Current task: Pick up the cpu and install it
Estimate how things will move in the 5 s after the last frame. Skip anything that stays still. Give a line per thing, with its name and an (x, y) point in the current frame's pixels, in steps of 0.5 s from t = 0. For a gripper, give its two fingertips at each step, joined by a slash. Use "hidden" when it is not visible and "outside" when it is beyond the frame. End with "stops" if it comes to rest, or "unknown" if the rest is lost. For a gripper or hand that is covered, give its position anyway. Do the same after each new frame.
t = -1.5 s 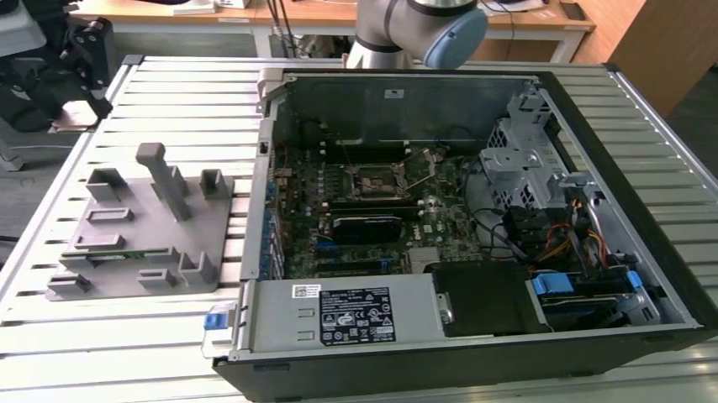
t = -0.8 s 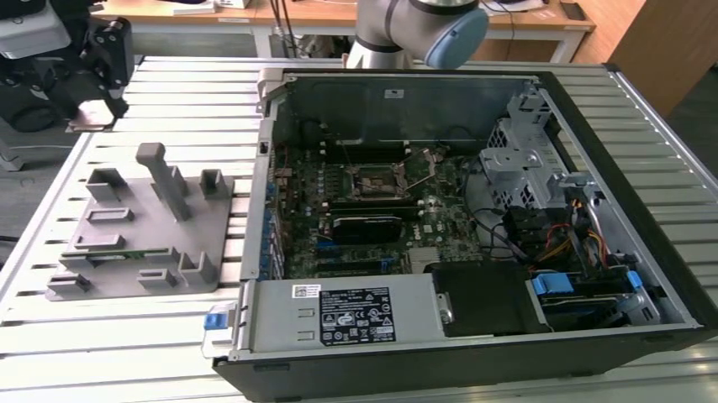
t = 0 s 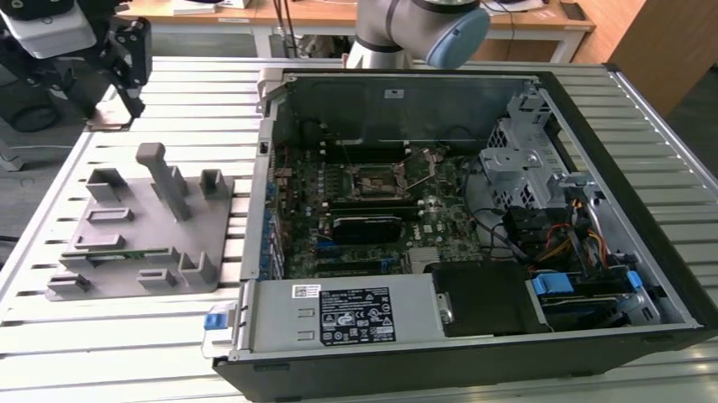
square silver CPU: (110, 115) (120, 115) (130, 115) (140, 115) (151, 114) (163, 114) (174, 114) (184, 113) (194, 113) (205, 113) (215, 112)
gripper: (143, 128)/(102, 129) (153, 128)/(112, 129) (162, 127)/(122, 128) (172, 127)/(132, 128) (182, 127)/(142, 127) (193, 126)/(152, 127) (202, 126)/(163, 126) (212, 125)/(173, 126) (222, 125)/(183, 125) (232, 124)/(193, 125) (242, 123)/(203, 124)

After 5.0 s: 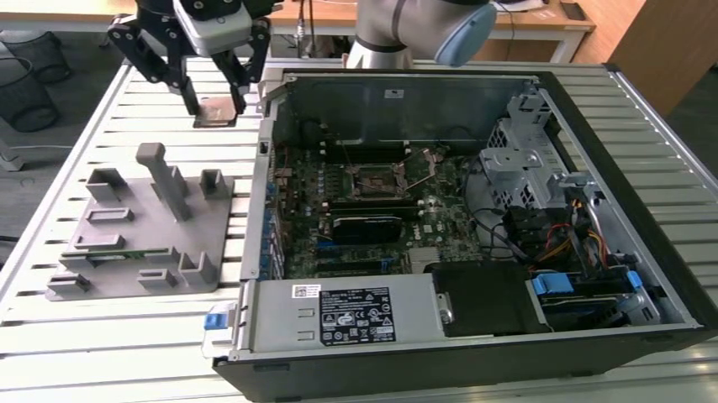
square silver CPU: (215, 112) (228, 112) (241, 112) (254, 112) (268, 111) (281, 111) (295, 110) (307, 110) (319, 109) (330, 109) (341, 109)
gripper: (242, 123)/(203, 124) (254, 123)/(215, 124) (266, 123)/(228, 123) (278, 122)/(240, 123) (291, 122)/(253, 122) (304, 121)/(267, 122) (317, 120)/(279, 121) (328, 120)/(292, 121) (339, 120)/(303, 120) (349, 119)/(312, 120) (360, 119)/(324, 119)

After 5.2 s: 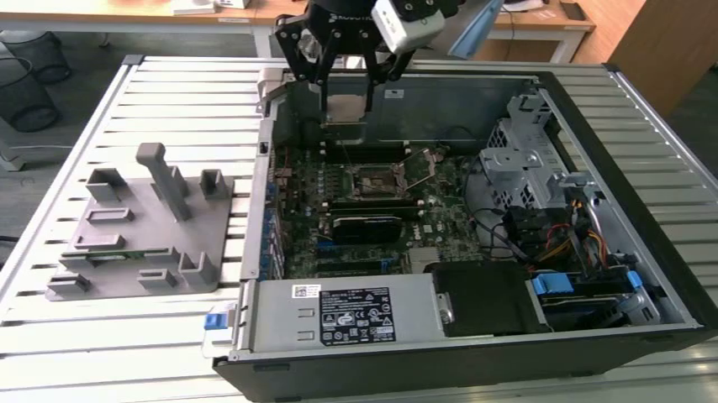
square silver CPU: (346, 109) (355, 109) (363, 109) (371, 109) (378, 109) stops
gripper: (364, 118)/(328, 119) (373, 118)/(337, 119) (380, 118)/(344, 119) (387, 118)/(351, 119) (394, 118)/(359, 118) (398, 118)/(362, 118) stops

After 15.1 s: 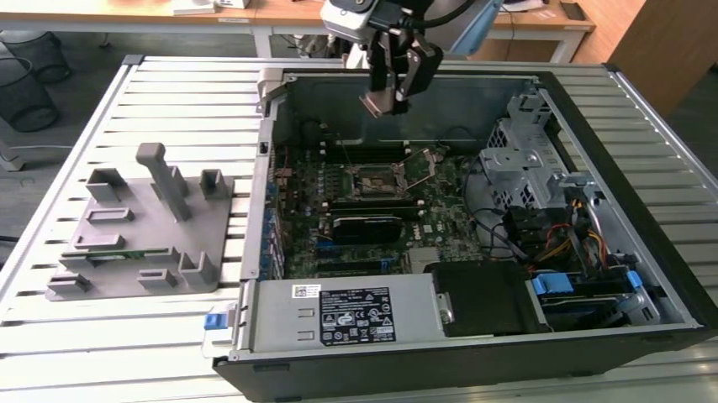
square silver CPU: (384, 102) (383, 101) (383, 101) (383, 101) (383, 102) (383, 103) (383, 105) (382, 107) (382, 110) (382, 114) (381, 116)
gripper: (396, 122)/(378, 101) (395, 121)/(379, 100) (394, 120)/(379, 99) (393, 122)/(380, 100) (392, 123)/(381, 101) (392, 123)/(381, 102) (391, 125)/(381, 104) (390, 127)/(381, 106) (389, 131)/(381, 109) (389, 135)/(380, 113) (390, 137)/(381, 116)

